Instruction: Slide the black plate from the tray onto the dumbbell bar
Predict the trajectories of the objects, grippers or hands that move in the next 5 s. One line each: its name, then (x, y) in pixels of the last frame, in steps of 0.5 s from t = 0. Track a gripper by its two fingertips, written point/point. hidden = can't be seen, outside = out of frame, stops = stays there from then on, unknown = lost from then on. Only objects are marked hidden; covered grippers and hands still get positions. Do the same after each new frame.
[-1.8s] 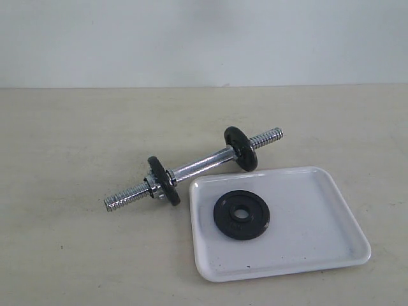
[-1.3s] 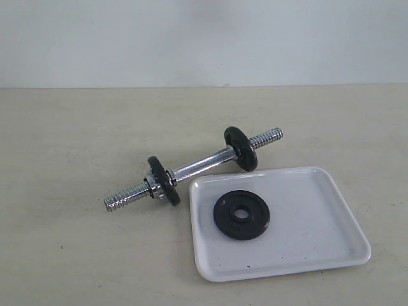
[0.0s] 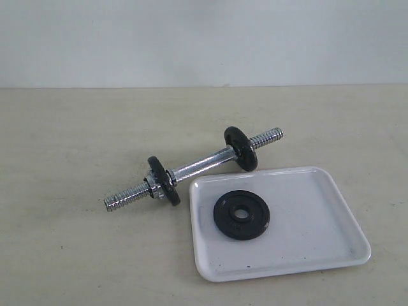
robot's right gripper: outside outside outside outside outside outside (398, 267)/outside (390, 259)/outside (382, 246)/outside (371, 244)/outside (368, 243)/outside

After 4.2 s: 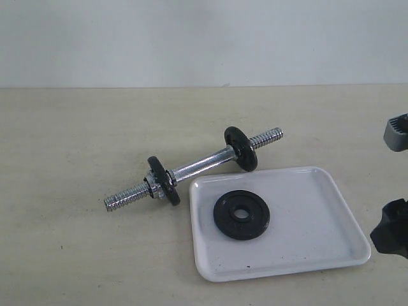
robot's left gripper: outside outside outside outside outside outside outside outside outside (15, 128)/(40, 138) (31, 121)/(54, 138)
robot's right gripper: (380, 244)/outside (370, 243)/outside (366, 243)/outside (358, 246)/(401, 227) (357, 245)/(401, 226) (356, 244)/(399, 225) (355, 244)/(399, 225) (352, 244)/(395, 226) (352, 244)/(395, 226) (347, 245)/(389, 226) (343, 244)/(384, 224)

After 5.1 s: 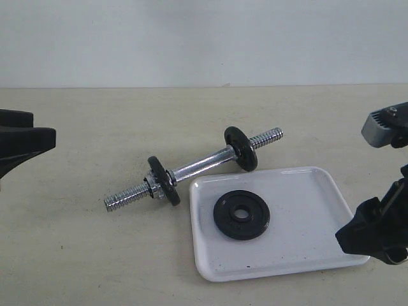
chrome dumbbell bar with two black plates: (198, 167) (198, 167) (198, 167) (198, 167) (198, 167) (198, 167) (198, 167) (198, 167) (196, 165) (186, 159) (140, 189)
robot's left gripper: (31, 121)/(54, 139) (35, 110)/(57, 128) (120, 137)/(138, 155) (174, 119)/(193, 136) (186, 131)/(205, 148) (218, 130)/(239, 149) (207, 134)/(227, 155) (212, 152)/(232, 172) (215, 144)/(234, 162) (204, 150)/(214, 161) (160, 167)/(169, 178)
robot's right gripper: (343, 244)/(384, 224) (341, 242)/(382, 222) (339, 238)/(380, 218) (338, 234)/(378, 214) (334, 232)/(375, 212) (332, 231)/(373, 212) (332, 233)/(372, 215) stops

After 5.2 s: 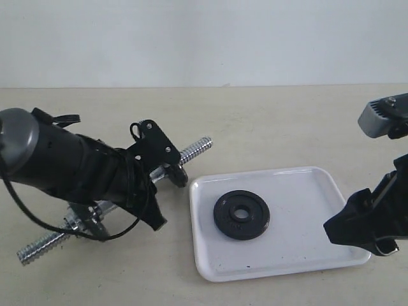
chrome dumbbell bar with two black plates: (124, 199) (102, 232) (108, 243) (111, 229) (116, 225) (123, 218) stops
robot's left gripper: (143, 182)/(151, 193) (116, 225)/(125, 237) (130, 221)/(140, 233) (123, 217)/(133, 230) (129, 212)/(139, 224) (142, 198)/(152, 210) stops
robot's right gripper: (330, 234)/(371, 216) (326, 234)/(367, 217) (326, 234)/(366, 217) (320, 238)/(360, 220) (280, 228)/(314, 212) (271, 202)/(312, 183) (239, 230)/(278, 202) (235, 222)/(274, 197) (228, 231)/(265, 208) (224, 234)/(262, 212) (204, 220)/(243, 199)

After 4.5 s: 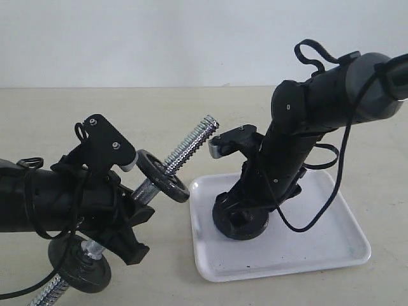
chrome dumbbell bar with two black plates: (124, 217) (124, 217) (124, 217) (124, 217) (124, 218) (125, 217) (128, 213) (129, 210) stops
black weight plate: (240, 215) (234, 217) (229, 219) (228, 221) (228, 223) (228, 224) (225, 225) (220, 227) (221, 227) (220, 228) (224, 229)
white rectangular tray: (278, 223) (278, 223) (278, 223) (278, 223) (278, 223) (278, 223) (274, 224) (267, 224) stops
robot's left gripper: (142, 198)/(152, 210) (142, 198)/(153, 211) (144, 199)/(154, 211) (143, 199)/(154, 211) (144, 199)/(154, 211) (144, 199)/(154, 212) (147, 193)/(158, 205) stops
robot's right gripper: (224, 234)/(262, 212) (204, 220)/(243, 199) (204, 222)/(244, 204) (203, 225)/(245, 207) (204, 229)/(246, 211) (207, 231)/(246, 210) (200, 240)/(249, 216) (191, 238)/(239, 210) (204, 250)/(252, 219) (195, 241)/(245, 214) (196, 252)/(242, 218)

